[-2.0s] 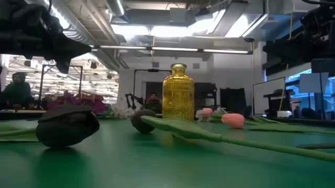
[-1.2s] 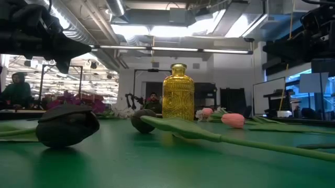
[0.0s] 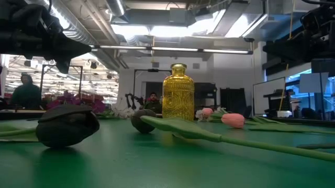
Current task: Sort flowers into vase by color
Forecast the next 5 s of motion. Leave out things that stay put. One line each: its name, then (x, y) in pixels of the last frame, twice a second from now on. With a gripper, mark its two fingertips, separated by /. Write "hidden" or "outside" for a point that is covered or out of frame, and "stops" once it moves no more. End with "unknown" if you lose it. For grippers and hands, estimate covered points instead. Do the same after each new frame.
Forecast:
robot's right gripper: (264, 47)/(264, 47) (264, 47)/(264, 47) (264, 47)/(264, 47) (264, 47)/(264, 47) (264, 47)/(264, 47) (264, 47)/(264, 47) (264, 47)/(263, 47) (271, 21)/(270, 21) (251, 28)/(250, 29) (296, 102)/(295, 103) (292, 102)/(286, 106)

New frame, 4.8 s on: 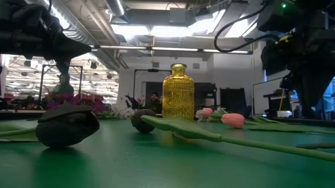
pink tulip: (272, 125) (272, 125) (272, 125) (272, 125) (272, 125) (266, 117) (239, 78) (207, 33) (186, 8) (182, 13) (181, 23)
robot's right gripper: (308, 100)/(303, 104) (289, 107)/(285, 110) (294, 124)/(289, 126) (291, 126)/(287, 126) (296, 127)/(292, 127) (293, 120)/(293, 120) (234, 54)/(234, 54) outside outside outside (182, 4)/(181, 7)

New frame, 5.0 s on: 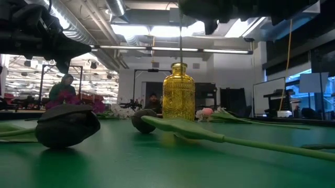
pink tulip: (181, 23) (185, 31) stops
robot's left gripper: (90, 49)/(90, 49) (90, 49)/(90, 49) (90, 49)/(90, 49) (90, 48)/(90, 48) (90, 48)/(90, 48) (92, 43)/(92, 43) (97, 45)/(97, 45) (99, 47)/(99, 47) stops
robot's right gripper: (182, 4)/(181, 7) (189, 20)/(187, 30) (217, 29)/(213, 39) (237, 68)/(242, 69) (236, 103)/(244, 104) (227, 101)/(236, 103) (230, 118)/(239, 117) (228, 113)/(237, 113) (230, 107)/(239, 108) (227, 108)/(236, 109) (232, 123)/(240, 121)

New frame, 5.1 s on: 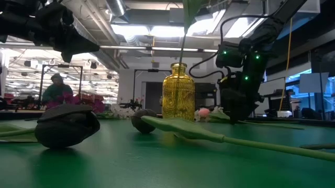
pink tulip: (235, 120) (232, 120) (229, 100) (208, 36) (197, 11) (193, 13) (195, 12) (215, 6) (224, 11) (227, 11) (208, 11)
robot's left gripper: (99, 49)/(99, 49) (99, 49)/(99, 49) (98, 53)/(98, 53) (97, 53)/(97, 53) (97, 53)/(97, 53) (96, 57)/(96, 57) stops
robot's right gripper: (232, 122)/(239, 122) (236, 122)/(236, 122) (236, 98)/(236, 98) (204, 28)/(204, 29) outside/(185, 0) (177, 17)/(177, 17) outside outside outside outside outside

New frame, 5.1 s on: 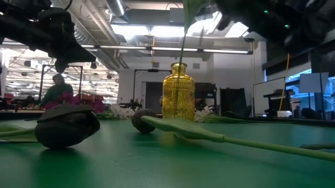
pink tulip: (203, 10) (188, 17) (187, 20) (187, 29) (191, 34) stops
robot's left gripper: (95, 59)/(95, 59) (95, 59)/(95, 59) (95, 59)/(95, 59) (95, 59)/(95, 59) (94, 62)/(94, 62) (91, 51)/(91, 51) (89, 54)/(89, 54) (58, 79)/(58, 79) (12, 78)/(13, 77) (40, 104)/(53, 98) (52, 112)/(66, 108)
robot's right gripper: outside outside outside (182, 7)/(182, 8) (181, 16)/(176, 27) (191, 22)/(184, 38) (221, 43)/(215, 59) (238, 80)/(236, 89) (235, 84)/(236, 90) (231, 81)/(232, 87) (231, 81)/(232, 87)

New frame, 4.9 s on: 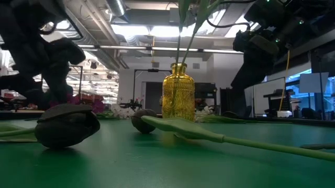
purple flower sprig: (72, 106) (75, 107) (88, 108) (104, 81) (132, 19) (149, 10) (169, 12) (182, 22) (183, 33) (180, 48) (178, 57)
robot's left gripper: (52, 110)/(66, 104) (57, 121)/(71, 118) (75, 117)/(76, 116) (106, 75)/(106, 74) (129, 11)/(129, 11) (146, 5)/(146, 5) outside (179, 20)/(179, 20) (180, 37)/(181, 36) (176, 50)/(178, 45) (146, 35)/(148, 29)
robot's right gripper: (231, 81)/(232, 87) (231, 81)/(232, 87) (230, 81)/(231, 87) (230, 81)/(231, 87) (227, 79)/(229, 85) (223, 70)/(223, 79) (226, 74)/(227, 83) (230, 78)/(232, 87) (230, 78)/(232, 87) (230, 78)/(232, 87) (240, 81)/(240, 91)

